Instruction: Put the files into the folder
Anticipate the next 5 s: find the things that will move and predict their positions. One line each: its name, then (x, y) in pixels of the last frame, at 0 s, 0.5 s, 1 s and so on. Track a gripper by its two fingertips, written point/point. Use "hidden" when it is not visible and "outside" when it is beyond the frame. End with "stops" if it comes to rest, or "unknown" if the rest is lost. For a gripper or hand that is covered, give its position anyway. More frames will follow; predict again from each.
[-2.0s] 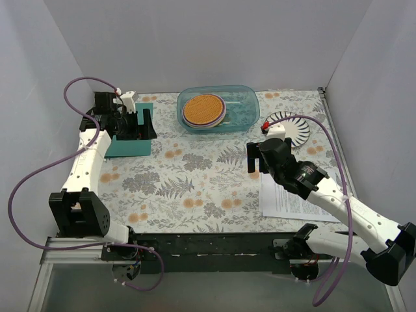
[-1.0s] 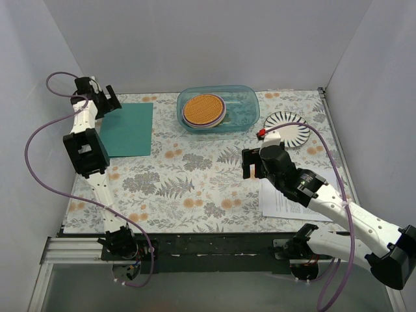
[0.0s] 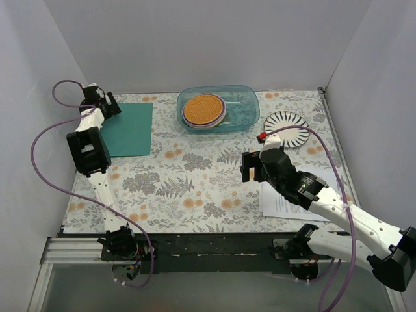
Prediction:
teal folder: (126, 129) (143, 136) (156, 150) (176, 170) (185, 177) (185, 177) (185, 177) (185, 177) (184, 181) (183, 184) (183, 184)
robot's left gripper: (100, 120)/(118, 112) (120, 127)/(135, 125) (125, 144)/(138, 145) (148, 160)/(160, 165) (159, 160)/(176, 164) (139, 151)/(157, 150) (138, 141)/(156, 140) (142, 140)/(160, 140) (143, 144)/(160, 144) (150, 154)/(166, 156) (147, 156)/(163, 157)
robot's right gripper: (241, 167)/(263, 163) (239, 169)/(261, 164) (240, 175)/(261, 171) (239, 183)/(259, 179) (226, 209)/(245, 202) (199, 222)/(216, 212) (191, 228)/(205, 218) (190, 224)/(204, 217) (192, 215)/(204, 213) (210, 205)/(224, 205) (206, 222)/(220, 217)

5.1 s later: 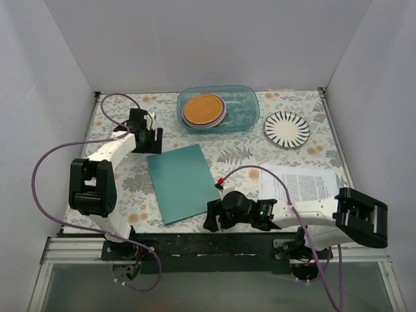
teal folder: (183, 184) (183, 184) (184, 187) (185, 190) (185, 190) (185, 190) (185, 190) (184, 190) (183, 189) (180, 184) (178, 171)
robot's left gripper: (144, 152)/(160, 152) (130, 148)/(146, 148) (134, 159)/(149, 160) (143, 165)/(158, 167) (142, 170)/(156, 172) (142, 175)/(155, 177) (143, 176)/(156, 178) (145, 175)/(156, 178) (146, 175)/(157, 178) (147, 176)/(158, 179) (129, 125)/(153, 127)
robot's right gripper: (204, 225)/(218, 219) (189, 222)/(203, 217) (192, 214)/(207, 212) (210, 203)/(226, 205) (207, 213)/(220, 216) (203, 214)/(212, 217) (206, 210)/(213, 214) (205, 208)/(211, 212) (204, 208)/(210, 212) (204, 205)/(204, 205) (200, 186)/(200, 186)

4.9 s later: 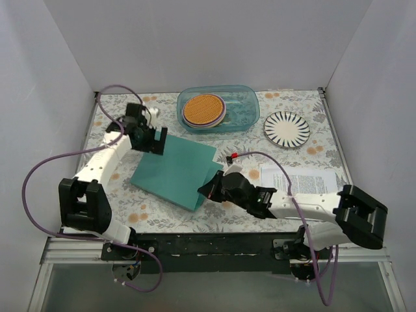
teal folder: (176, 172) (188, 168) (206, 174) (213, 180) (212, 178) (208, 175) (203, 175) (203, 180) stops
robot's left gripper: (140, 149)/(162, 153) (117, 120)/(142, 119) (124, 120)/(148, 118) (153, 128)/(173, 127) (156, 140)/(176, 137) (163, 148)/(166, 148) (152, 155)/(155, 155) (126, 147)/(150, 148) (168, 151)/(187, 158) (196, 172)/(214, 181) (197, 175)/(217, 182)
robot's right gripper: (199, 189)/(199, 189) (198, 197)/(198, 197) (204, 196)/(204, 196) (195, 197)/(195, 197) (195, 197)/(195, 197) (184, 203)/(198, 195) (183, 215)/(199, 204) (218, 185)/(237, 181) (242, 185)/(260, 186) (247, 179)/(266, 182) (253, 176)/(271, 180)

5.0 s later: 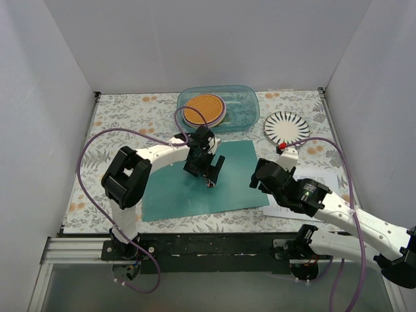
teal folder: (203, 180) (202, 176) (199, 176) (192, 180) stops
robot's left gripper: (197, 175)/(216, 182) (193, 167)/(214, 174) (190, 167)/(210, 175) (186, 169)/(205, 179) (181, 168)/(201, 179) (195, 149)/(216, 159) (237, 153)/(255, 165) (248, 158)/(265, 170) (245, 156)/(262, 170) stops
robot's right gripper: (253, 176)/(271, 180) (255, 181)/(273, 184) (255, 182)/(273, 186) (258, 191)/(276, 196) (263, 212)/(279, 214) (263, 215)/(277, 220) (264, 214)/(277, 225) (266, 212)/(277, 224) (266, 209)/(275, 220) (270, 206)/(278, 216) (274, 207)/(277, 211)

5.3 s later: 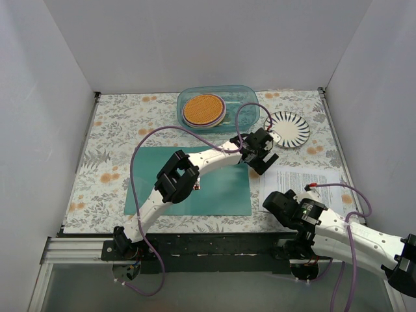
printed paper sheet: (301, 191) (297, 189) (297, 189) (293, 187) (290, 183) stops
printed paper sheet: (301, 192) (298, 190) (298, 190) (293, 188) (290, 184) (289, 182) stops
robot's left gripper: (245, 155)/(261, 169) (245, 146)/(263, 160) (249, 155)/(266, 168) (250, 155)/(266, 170) (240, 159)/(257, 173) (239, 160)/(255, 175) stops
robot's right gripper: (272, 205)/(279, 214) (275, 207)/(283, 217) (276, 208)/(284, 218) (275, 207)/(283, 217) (275, 202)/(284, 213) (273, 198)/(281, 208) (272, 197)/(280, 207) (272, 198)/(279, 205) (272, 197)/(275, 201) (273, 201)/(277, 206) (275, 207)/(275, 207)

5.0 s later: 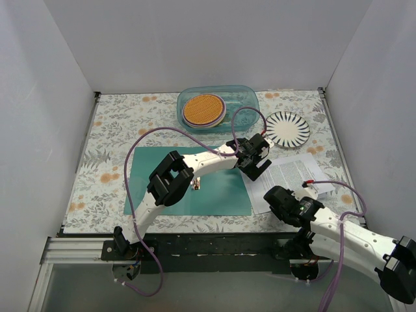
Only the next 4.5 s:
printed paper sheet: (287, 182) (290, 176) (268, 145) (208, 129) (194, 163) (187, 188) (189, 194) (188, 195) (188, 195) (192, 182)
robot's left gripper: (237, 161)/(253, 176) (234, 149)/(251, 164) (130, 147)/(152, 150) (121, 170)/(142, 172) (125, 163)/(145, 165) (141, 168)/(158, 172) (147, 178)/(162, 184) (155, 179)/(170, 188) (155, 179)/(170, 188) (156, 169)/(175, 179)
robot's right gripper: (275, 207)/(275, 207) (277, 199)/(277, 199) (262, 159)/(262, 159) (194, 146)/(194, 146) (209, 194)/(209, 194) (209, 191)/(209, 191) (216, 202)/(216, 202) (209, 196)/(216, 196) (204, 198)/(208, 198) (209, 196)/(209, 196)

